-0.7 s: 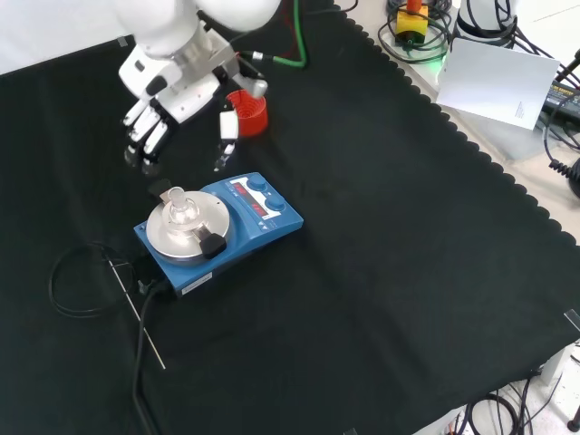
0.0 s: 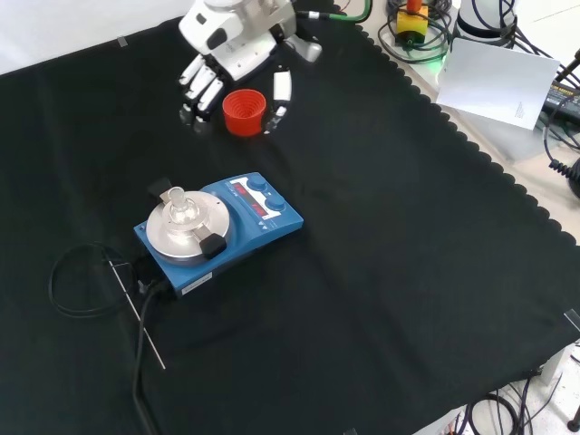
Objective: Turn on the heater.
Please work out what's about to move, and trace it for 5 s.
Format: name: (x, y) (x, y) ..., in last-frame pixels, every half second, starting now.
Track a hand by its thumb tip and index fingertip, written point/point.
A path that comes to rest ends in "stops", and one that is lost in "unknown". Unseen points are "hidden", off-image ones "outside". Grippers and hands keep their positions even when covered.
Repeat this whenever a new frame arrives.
white five-fingered robot hand: (267, 131)/(199, 128) (282, 137)/(223, 140) (296, 142)/(247, 152) (309, 148)/(266, 165) (313, 156)/(269, 179) (314, 162)/(270, 186) (314, 163)/(271, 189) (313, 164)/(271, 191) (312, 166)/(270, 194) stops

